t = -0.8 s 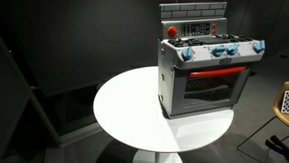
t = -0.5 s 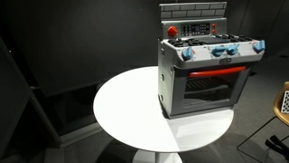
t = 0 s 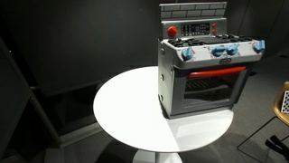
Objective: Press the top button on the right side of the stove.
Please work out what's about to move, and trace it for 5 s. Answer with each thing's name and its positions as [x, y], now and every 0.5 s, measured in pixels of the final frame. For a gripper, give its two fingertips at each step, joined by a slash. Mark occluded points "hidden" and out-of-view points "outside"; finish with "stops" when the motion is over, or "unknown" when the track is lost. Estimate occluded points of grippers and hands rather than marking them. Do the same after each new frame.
black robot gripper: outside outside [269, 17]/[275, 19] [257, 20]/[261, 22] [246, 23]/[250, 24] [246, 23]/[250, 24] [241, 24]/[245, 25] [232, 25]/[236, 26] [224, 26]/[228, 27] [217, 26]/[221, 28] [211, 27]/[214, 28]

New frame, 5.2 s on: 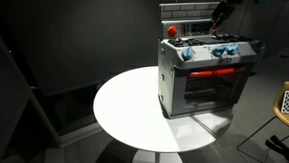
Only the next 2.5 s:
black robot gripper: [209, 26]/[212, 28] [208, 26]/[212, 28] [208, 25]/[212, 28] [215, 25]/[219, 27] [229, 22]/[233, 23] [251, 17]/[256, 18]

